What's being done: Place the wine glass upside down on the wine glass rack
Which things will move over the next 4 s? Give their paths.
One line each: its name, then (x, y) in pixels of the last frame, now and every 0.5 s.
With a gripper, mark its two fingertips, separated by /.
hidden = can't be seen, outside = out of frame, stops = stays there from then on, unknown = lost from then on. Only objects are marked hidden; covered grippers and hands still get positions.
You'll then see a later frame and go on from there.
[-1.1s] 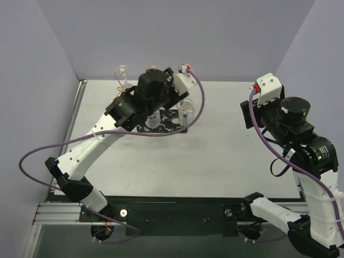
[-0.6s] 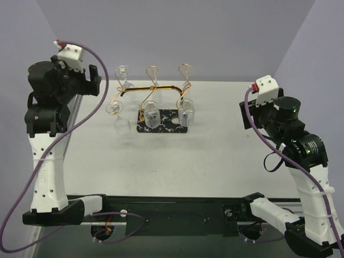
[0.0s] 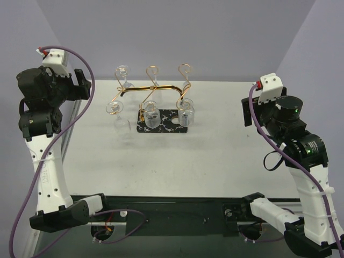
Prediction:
robot's left gripper: (68, 81)/(90, 83) (69, 81)/(90, 83) (69, 81)/(90, 83) (69, 81)/(90, 83) (69, 81)/(90, 83) (69, 81)/(91, 83) (92, 101)/(110, 104) stops
robot's right gripper: (247, 108)/(265, 103) (247, 108)/(265, 103) (247, 108)/(265, 103) (247, 108)/(265, 103) (247, 108)/(265, 103) (246, 108)/(266, 102) (246, 116)/(271, 113) stops

